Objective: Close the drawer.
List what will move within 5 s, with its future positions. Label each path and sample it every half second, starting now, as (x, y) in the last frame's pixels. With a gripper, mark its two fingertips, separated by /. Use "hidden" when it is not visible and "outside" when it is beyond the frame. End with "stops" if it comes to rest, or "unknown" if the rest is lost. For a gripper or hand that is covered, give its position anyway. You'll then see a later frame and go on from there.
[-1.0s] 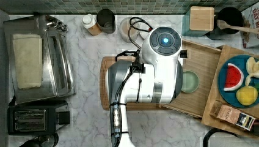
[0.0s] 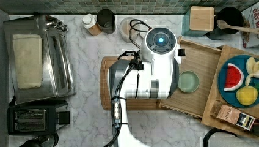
wooden drawer with black handle: (190, 78) (190, 78) (190, 78) (190, 78) (190, 78) (190, 78) (190, 78) (194, 79) (203, 82) (215, 85) (227, 88)
small green bowl: (188, 82) (188, 82) (188, 82) (188, 82) (188, 82) (188, 82) (188, 82) (191, 83) (200, 85) (208, 88) hidden
gripper: (149, 66)/(147, 64) (147, 63)/(144, 61) (147, 57)/(144, 56) (142, 62)/(140, 60) (145, 61)/(142, 60) (146, 59)/(143, 59) (147, 61)/(143, 60) (161, 63)/(158, 62) (170, 66)/(167, 66) (182, 69)/(179, 68) (199, 73)/(196, 73)

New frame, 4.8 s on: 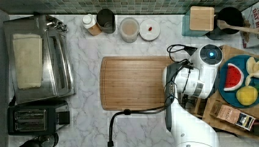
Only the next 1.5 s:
wooden drawer with black handle: (225, 88) (230, 89) stops
gripper: (192, 72)/(189, 71) (201, 74)/(197, 73) stops

